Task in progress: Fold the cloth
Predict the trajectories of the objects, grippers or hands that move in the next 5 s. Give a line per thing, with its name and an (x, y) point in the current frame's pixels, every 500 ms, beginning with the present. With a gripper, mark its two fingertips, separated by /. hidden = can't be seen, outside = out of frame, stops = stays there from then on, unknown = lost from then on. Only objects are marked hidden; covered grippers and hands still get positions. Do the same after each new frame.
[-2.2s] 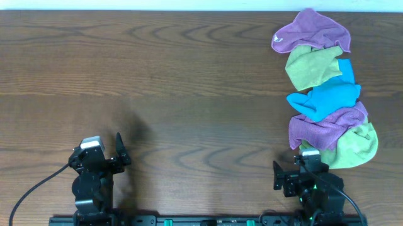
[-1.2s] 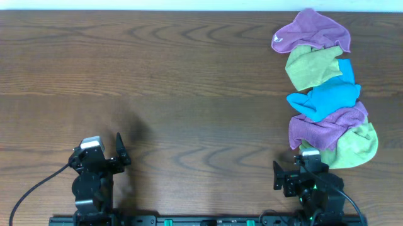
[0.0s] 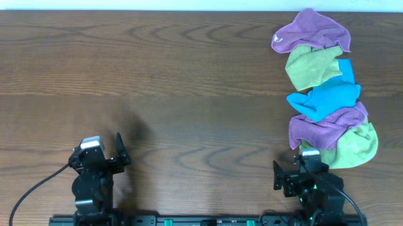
green cloth: (345, 144) (345, 144) (345, 144) (345, 144) (345, 144) (345, 144) (345, 144) (344, 144) (346, 138) (326, 119) (260, 91)
robot's right gripper: (274, 163)/(306, 159) (289, 128)/(324, 127) (324, 130)/(353, 149) (337, 144)/(356, 172) (326, 143)/(344, 169) (325, 146)/(344, 171) (333, 155)/(344, 170) (340, 157)/(340, 157) (369, 125)/(369, 125) (340, 89)/(340, 89) (261, 69)/(261, 69)

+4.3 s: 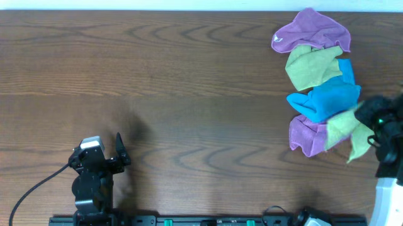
green cloth: (353, 131) (286, 102) (220, 74) (204, 109) (203, 120) (203, 120) (203, 120) (203, 120) (203, 120) (198, 124) (194, 128)
robot's right gripper: (372, 100)/(372, 100) (284, 76)/(284, 76) (224, 53)/(224, 53) (216, 86)/(245, 80) (206, 99)/(232, 90) (202, 109)/(202, 109) (199, 103)/(199, 103) (206, 108)/(206, 108) (197, 118)/(197, 118) (195, 140)/(195, 140) (168, 160)/(168, 160)

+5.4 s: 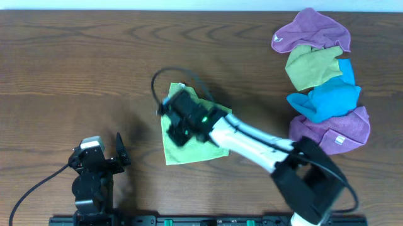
robot's left gripper: (85, 141)/(118, 135) (85, 141)/(118, 135) (102, 134)/(134, 134) (143, 132)/(166, 149) (143, 124)/(165, 135) (167, 92)/(185, 98) (168, 85)/(186, 91) (162, 87)/(178, 92) (167, 88)/(181, 93) (173, 90)/(181, 92) (155, 68)/(156, 68)
robot's right gripper: (171, 130)/(171, 130) (181, 98)/(181, 98) (204, 110)/(229, 94) (230, 160)/(253, 144) (223, 163)/(245, 149) (231, 151)/(256, 140) (240, 137)/(266, 128) (239, 136)/(265, 128) (239, 136)/(265, 128) (239, 135)/(265, 127) (237, 132)/(261, 125)

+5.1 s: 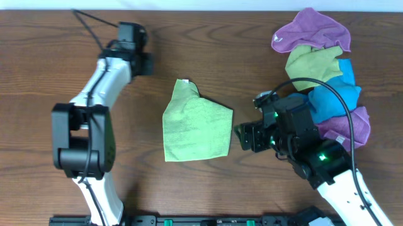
green cloth: (195, 126) (195, 126) (195, 126) (195, 126) (195, 126) (195, 126) (186, 118) (173, 110) stops
robot's left gripper: (137, 65)/(137, 65) (157, 70)/(174, 70) (172, 85)/(188, 87) (175, 88)/(187, 90) (175, 88)/(185, 91) (176, 88)/(176, 88) (160, 77)/(160, 77) (130, 81)/(131, 81) (136, 83)/(137, 83) stops
robot's right gripper: (235, 128)/(259, 121) (235, 121)/(261, 115) (236, 123)/(261, 118) (236, 123)/(261, 118) (236, 123)/(261, 118) (236, 122)/(261, 118) (236, 121)/(260, 116) (220, 121)/(243, 115) (201, 131)/(217, 128) (192, 133)/(206, 131) (188, 121)/(202, 121)

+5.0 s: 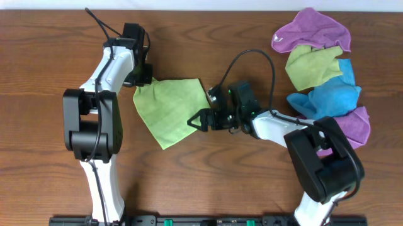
green cloth: (171, 109) (180, 91) (188, 73) (189, 71) (187, 74) (185, 77) (183, 73) (180, 69) stops
robot's left gripper: (139, 83)/(140, 83) (139, 83)/(140, 83) (147, 85)/(148, 85) (151, 32)/(151, 32) (144, 81)/(144, 81) (147, 47)/(147, 47) (145, 33)/(145, 33) (143, 33)/(143, 33) stops
robot's right gripper: (188, 121)/(202, 121) (192, 73)/(206, 73) (197, 35)/(197, 35) (205, 6)/(205, 6) (194, 41)/(200, 41) (202, 36)/(214, 37) (205, 55)/(222, 56) (167, 99)/(189, 79) (169, 94)/(184, 81) (169, 103)/(183, 90) (167, 106)/(177, 97)

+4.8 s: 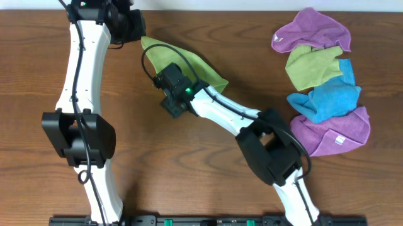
green cloth: (181, 69) (181, 69) (180, 70) (183, 65) (189, 57) (193, 57) (196, 70) (201, 105) (203, 134) (208, 124) (206, 134)
robot's left gripper: (141, 33)/(141, 33) (141, 33)/(141, 33) (140, 34)/(141, 34) (141, 42)/(142, 42) (139, 19)/(140, 19) (134, 23)/(134, 23) (137, 42)/(138, 41) (130, 94)/(131, 94) (131, 124)/(132, 123) (148, 96)/(148, 96) (141, 112)/(142, 112)
robot's right gripper: (168, 107)/(180, 95) (170, 102)/(173, 99) (177, 104)/(177, 104) (203, 56)/(203, 56) (218, 38)/(218, 38) (224, 29)/(224, 29) (229, 48)/(229, 48) (240, 94)/(240, 94) (236, 123)/(236, 123) (249, 99)/(249, 99) (237, 112)/(237, 112)

